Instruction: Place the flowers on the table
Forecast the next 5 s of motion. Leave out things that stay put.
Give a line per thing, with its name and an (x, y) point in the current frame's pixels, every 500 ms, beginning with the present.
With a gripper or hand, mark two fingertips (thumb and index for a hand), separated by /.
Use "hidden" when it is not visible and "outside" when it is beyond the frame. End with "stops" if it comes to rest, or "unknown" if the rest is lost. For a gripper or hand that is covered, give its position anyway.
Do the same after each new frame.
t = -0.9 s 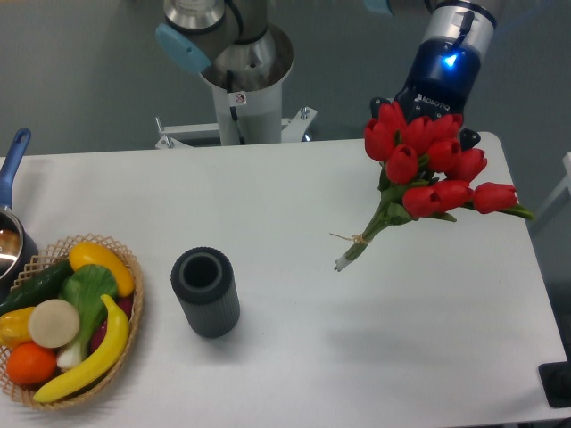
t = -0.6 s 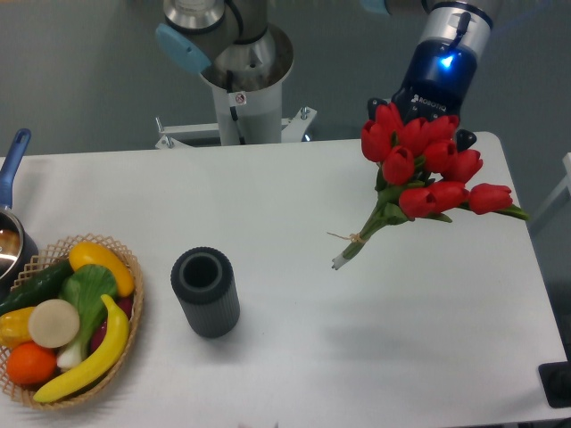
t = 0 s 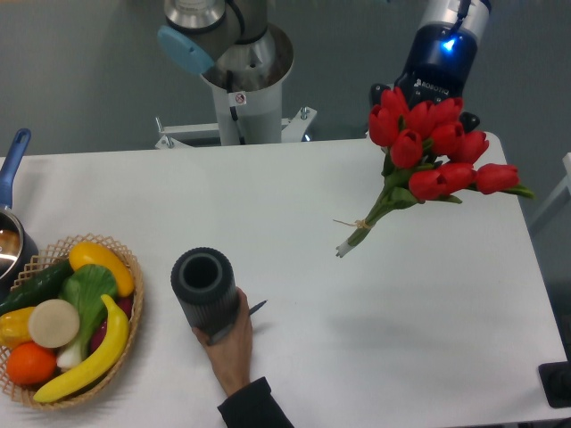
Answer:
red tulip bouquet: (432, 160) (434, 157) (447, 171) (436, 195) (403, 235) (375, 275) (358, 297) stops
dark gray ribbed vase: (205, 292) (227, 306) stops
human hand: (194, 328)/(239, 290) (247, 418)/(267, 383) outside outside outside outside outside outside outside outside outside
gripper: (412, 181)/(387, 172) (412, 178)/(388, 170) (432, 185)/(409, 182) (427, 192)/(406, 191) (405, 217)/(387, 214) (382, 258)/(365, 253) (376, 277)/(352, 268) (398, 265)/(348, 250) (445, 203)/(388, 197) (462, 155)/(409, 140) (468, 131)/(418, 113)

